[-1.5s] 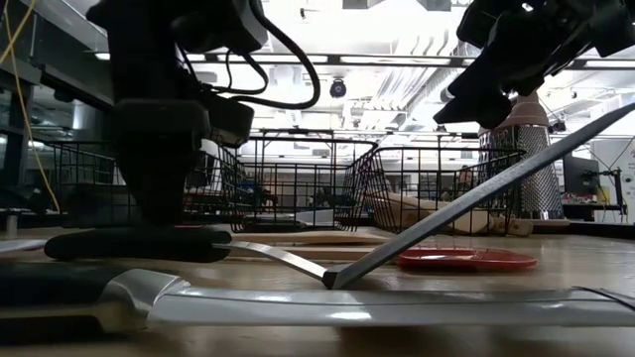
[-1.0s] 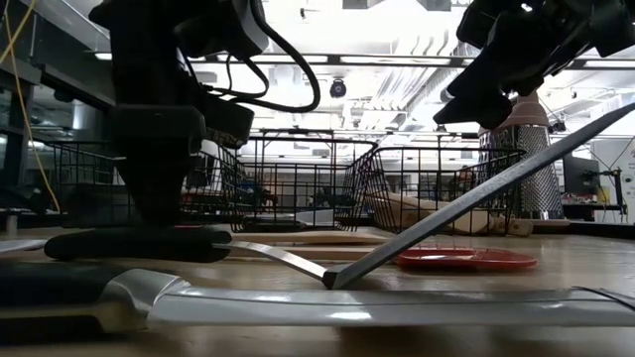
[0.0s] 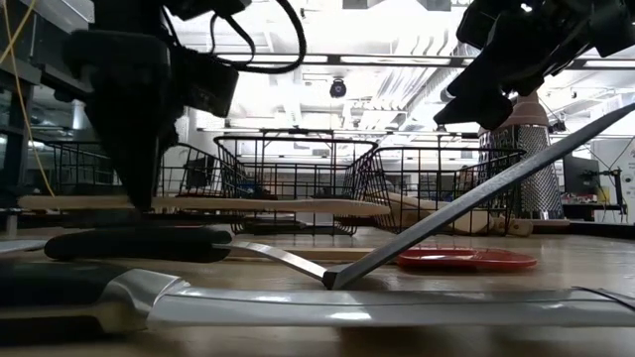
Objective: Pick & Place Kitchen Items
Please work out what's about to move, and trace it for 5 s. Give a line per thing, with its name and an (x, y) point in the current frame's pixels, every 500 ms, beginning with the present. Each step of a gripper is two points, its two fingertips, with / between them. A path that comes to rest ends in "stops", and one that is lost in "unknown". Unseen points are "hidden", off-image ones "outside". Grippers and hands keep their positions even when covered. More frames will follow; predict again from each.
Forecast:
wooden spoon: (206, 205) (244, 133) (281, 61) (303, 30) (314, 26) (325, 22) (333, 26) (341, 31) (352, 37) (378, 51) (404, 64)
robot's left gripper: (149, 200)/(146, 197) (147, 145)/(145, 140) (249, 80)/(247, 74) (299, 35)/(300, 30) (318, 37)/(319, 31) (318, 37)/(320, 30) (317, 37)/(318, 31) (316, 43)/(320, 23) (298, 53)/(307, 33) (290, 58)/(298, 36) (286, 63)/(294, 41)
robot's right gripper: (447, 95)/(436, 121) (485, 132)/(472, 155) (448, 73)/(431, 99) (395, 23)/(382, 52) outside/(365, 4) outside outside outside outside/(362, 3) (400, 5)/(404, 8) (412, 57)/(417, 59)

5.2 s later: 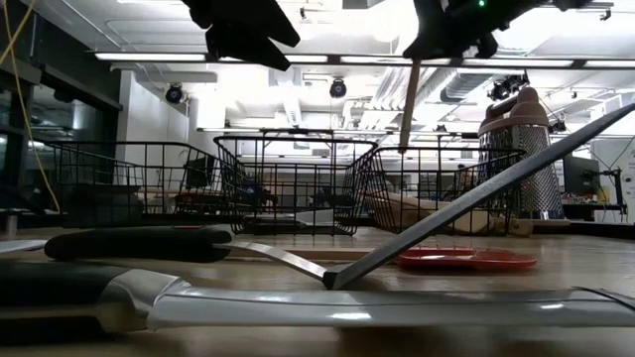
wooden spoon: (415, 69) (426, 76) (433, 97) (424, 126) (420, 154) (415, 183) (413, 195) stops
robot's left gripper: (286, 62)/(294, 41) (286, 63)/(294, 41) (286, 63)/(295, 41) (286, 63)/(295, 41) (281, 69)/(291, 47) (279, 71)/(288, 50) (278, 72)/(287, 51) (278, 72)/(287, 51) (266, 84)/(275, 65) (239, 105)/(237, 82) (225, 137)/(198, 117)
robot's right gripper: (407, 55)/(411, 56) (411, 71)/(414, 74) (419, 90)/(422, 93) (414, 131)/(416, 133) (414, 157)/(417, 158) (409, 178)/(412, 179) (402, 178)/(410, 179) (397, 117)/(404, 121) (405, 53)/(410, 62) (404, 30)/(405, 41) (418, 22)/(417, 36)

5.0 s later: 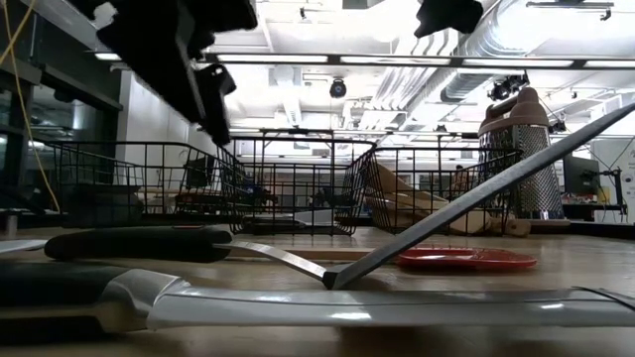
black-handled metal cake server: (322, 236) (322, 236) (322, 236) (322, 236) (322, 236) (324, 226) (326, 201) (314, 123) (269, 66) (236, 51) (213, 83)
robot's left gripper: (225, 137)/(198, 117) (247, 167)/(205, 151) (240, 187)/(180, 186) (235, 194)/(165, 201) (236, 210)/(159, 222) (215, 240)/(152, 254) (200, 233)/(170, 239) (225, 143)/(205, 141) (248, 75)/(246, 71) (218, 56)/(224, 56) (197, 91)/(203, 95)
robot's right gripper: (418, 22)/(417, 36) outside/(428, 12) outside/(433, 5) stops

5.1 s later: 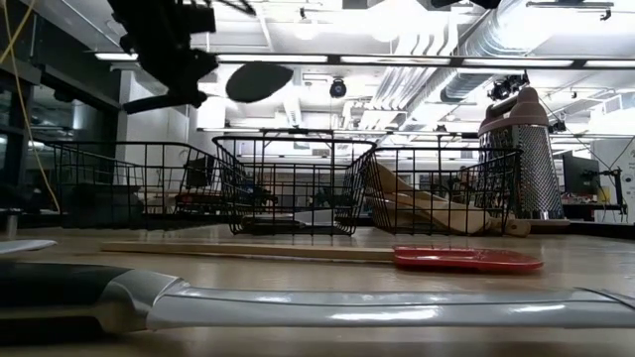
black-handled metal cake server: (208, 91) (189, 112) (167, 134) (157, 152) (155, 166) (154, 185) (152, 194) stops
robot's left gripper: (191, 95)/(198, 100) (165, 113)/(170, 119) (142, 122)/(147, 129) (138, 146)/(142, 153) (135, 155)/(140, 162) (135, 153)/(143, 167) (138, 157)/(144, 167) (159, 138)/(160, 140) (148, 102)/(149, 101) (75, 83)/(75, 82) outside

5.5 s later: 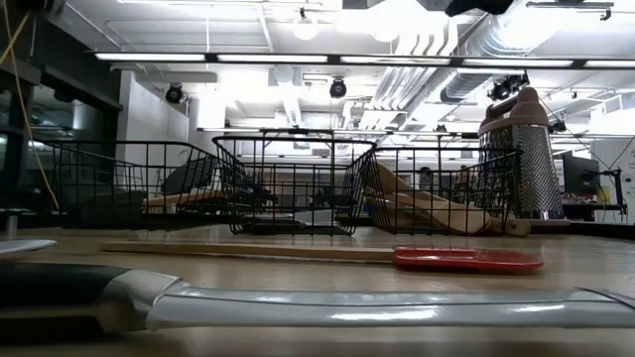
slim black-handled knife: (10, 246) (10, 246) (10, 246) (10, 246) (10, 246) (10, 246) (10, 246) hidden hidden (296, 94) (324, 93)
large knife with taped blade: (298, 305) (298, 305) (298, 305) (298, 305) (298, 305) (298, 305) (285, 307) (188, 317) (162, 321) (184, 321) (189, 321)
robot's left gripper: outside outside outside outside outside outside outside outside (5, 173)/outside (290, 90)/(280, 92) (355, 81)/(360, 82)
robot's right gripper: outside/(449, 15) (468, 6)/(460, 22) (487, 3)/(473, 21) (498, 17)/(483, 32) (505, 23)/(489, 37) stops

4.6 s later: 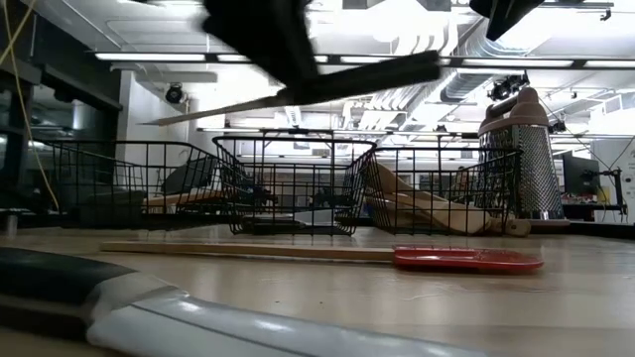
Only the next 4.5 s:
slim black-handled knife: (296, 94) (331, 93) (323, 119) (317, 141) (310, 164) (305, 183) (303, 197) (301, 211) (300, 216) (300, 216)
robot's left gripper: (319, 90)/(314, 92) (353, 85)/(358, 86) (332, 113)/(338, 113) (305, 140)/(311, 140) (300, 151)/(306, 151) (303, 182)/(309, 182) (302, 192)/(308, 192) (299, 193)/(311, 194) (297, 160)/(308, 161) (288, 116)/(296, 115)
robot's right gripper: (509, 26)/(493, 40) (509, 26)/(492, 40) (502, 20)/(486, 35) (499, 18)/(484, 33) (493, 12)/(478, 28) (492, 11)/(477, 27) (492, 11)/(477, 27) (492, 10)/(477, 27) (494, 12)/(479, 28) (498, 16)/(483, 32)

